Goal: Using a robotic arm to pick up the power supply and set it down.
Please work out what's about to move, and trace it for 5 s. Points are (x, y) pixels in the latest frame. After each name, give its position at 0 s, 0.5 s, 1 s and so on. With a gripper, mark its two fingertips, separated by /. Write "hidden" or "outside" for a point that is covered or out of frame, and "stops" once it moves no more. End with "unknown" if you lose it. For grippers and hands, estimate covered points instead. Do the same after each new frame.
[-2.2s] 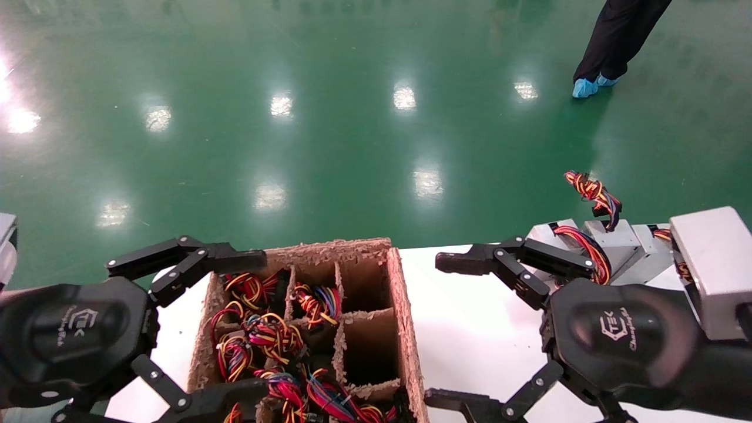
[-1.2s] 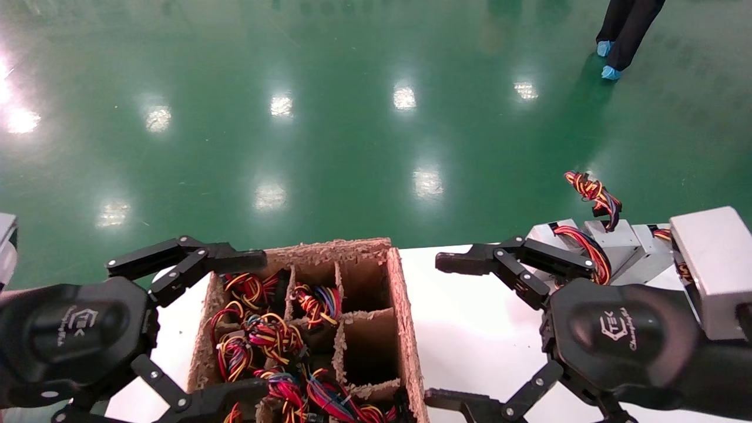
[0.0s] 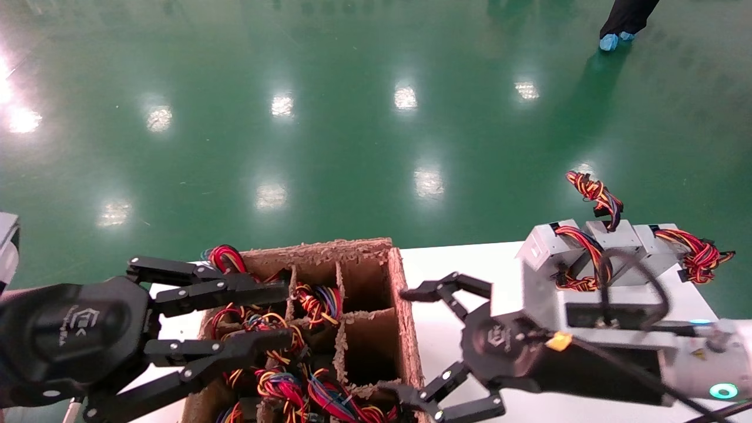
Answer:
grey power supply with coloured cables: (362, 412) (362, 412) (362, 412) (362, 412) (362, 412) (373, 394) (390, 364) (422, 288) (463, 208) (486, 222) (493, 231)
robot's left gripper: (286, 346)/(284, 292) (289, 325)/(289, 310) stops
robot's right gripper: (401, 405)/(412, 326) outside/(382, 368) outside/(356, 393) outside/(346, 407) outside/(347, 413) (353, 405)/(354, 400) (377, 321)/(378, 317) (442, 162)/(442, 160) (515, 95)/(516, 94) (514, 139)/(516, 139) (514, 159)/(516, 160)

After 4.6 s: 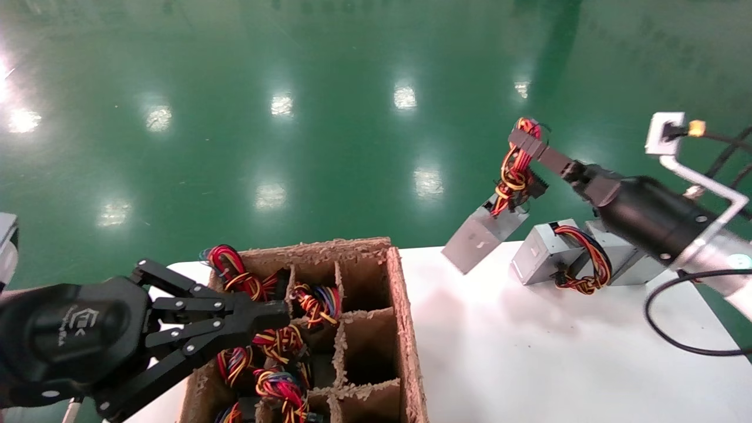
grey power supply with coloured cables: (491, 224) (493, 233) (498, 241) (512, 247) stops
robot's right gripper: (513, 145)/(514, 145) (515, 162)/(517, 163) (529, 180)/(531, 181) (550, 188)/(551, 189) (548, 193)/(550, 194) (550, 195)/(552, 196) (560, 192)/(570, 196) (555, 167)/(579, 175) (522, 160)/(556, 163) (479, 186)/(513, 176) (449, 234)/(477, 200)

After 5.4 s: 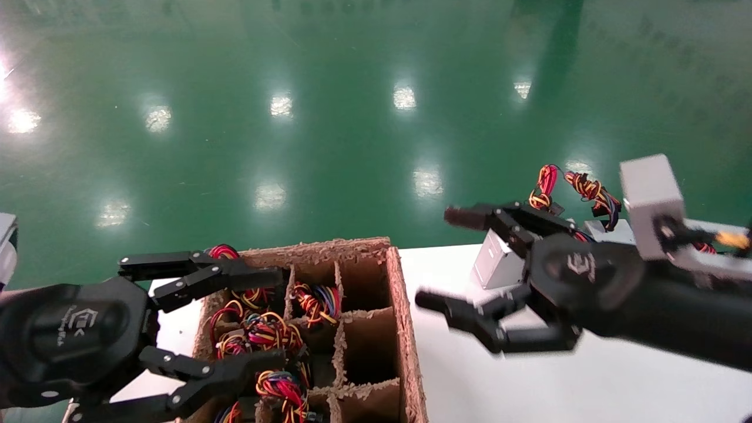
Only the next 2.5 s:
robot's left gripper: (286, 346)/(284, 292) (274, 376)/(272, 272) (267, 388)/(265, 265) stops
robot's right gripper: (442, 308)/(459, 241) (460, 422)/(458, 306) (458, 415)/(458, 301) (456, 407)/(457, 297) stops

